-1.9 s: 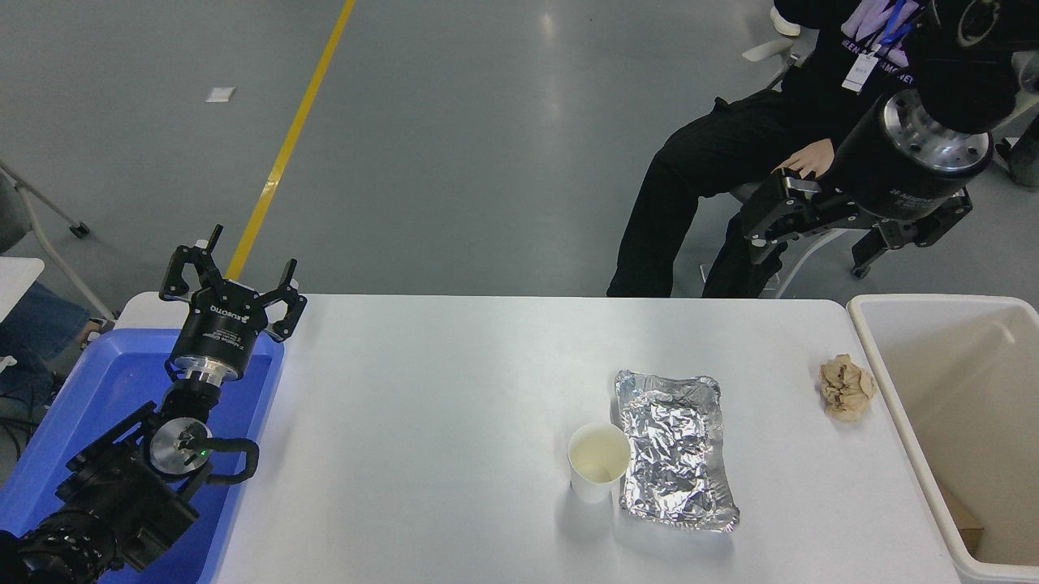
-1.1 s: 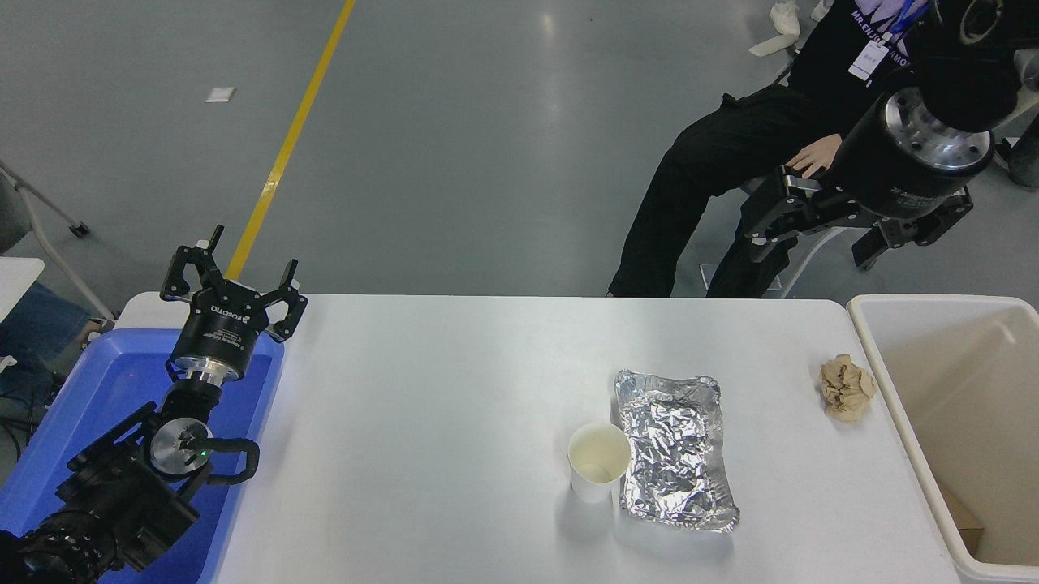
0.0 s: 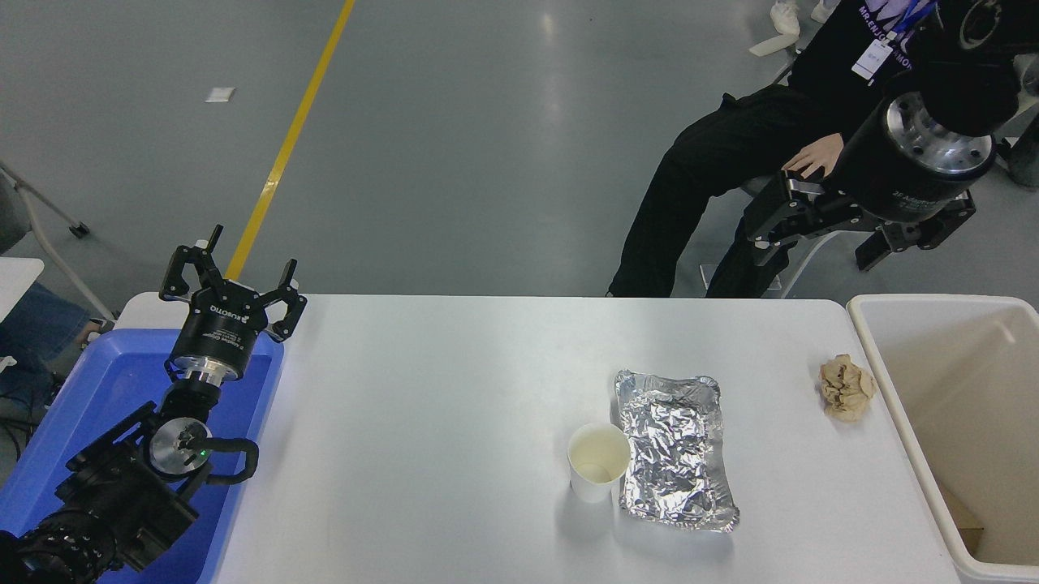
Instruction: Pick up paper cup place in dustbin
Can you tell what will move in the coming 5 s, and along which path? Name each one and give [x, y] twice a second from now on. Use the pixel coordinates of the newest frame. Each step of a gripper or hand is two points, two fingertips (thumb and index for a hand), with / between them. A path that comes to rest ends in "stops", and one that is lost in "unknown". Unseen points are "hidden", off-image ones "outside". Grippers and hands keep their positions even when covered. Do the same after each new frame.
white paper cup: [599, 461] [599, 461] [599, 461] [599, 461] [599, 461] [599, 461] [599, 461] [595, 462] [594, 462] [606, 453] [640, 406]
robot's right gripper: [768, 264]/[865, 267] [733, 302]/[824, 308] [668, 374]/[743, 363] [616, 430]/[678, 401] [593, 457]/[653, 430] [592, 457]/[650, 434] [597, 460]/[639, 445] [613, 462]/[614, 461] [618, 463]/[618, 463] [631, 450]/[631, 450] [671, 411]/[671, 411]

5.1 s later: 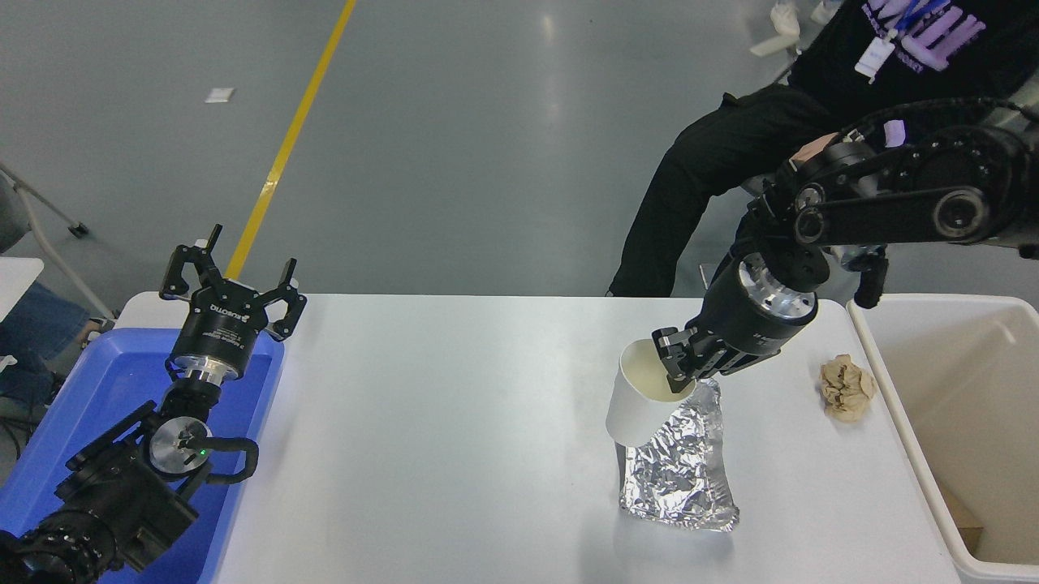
white paper cup: [649, 393] [672, 301] [712, 214] [914, 227] hidden hidden [1016, 422] [1010, 428] hidden hidden hidden
human hand on the right: [792, 157]/[782, 170] outside outside [794, 159]/[782, 172] [794, 157]/[784, 169] [787, 160]/[776, 172] [773, 165]/[760, 178] [750, 176]/[736, 190] [735, 198]/[720, 213] [730, 215]/[715, 230] [775, 111]/[749, 131]
robot's right gripper: [681, 393]/[681, 393] [711, 296]/[711, 296] [753, 215]/[753, 215] [968, 237]/[968, 237] outside outside outside outside outside [1028, 401]/outside [989, 388]/outside

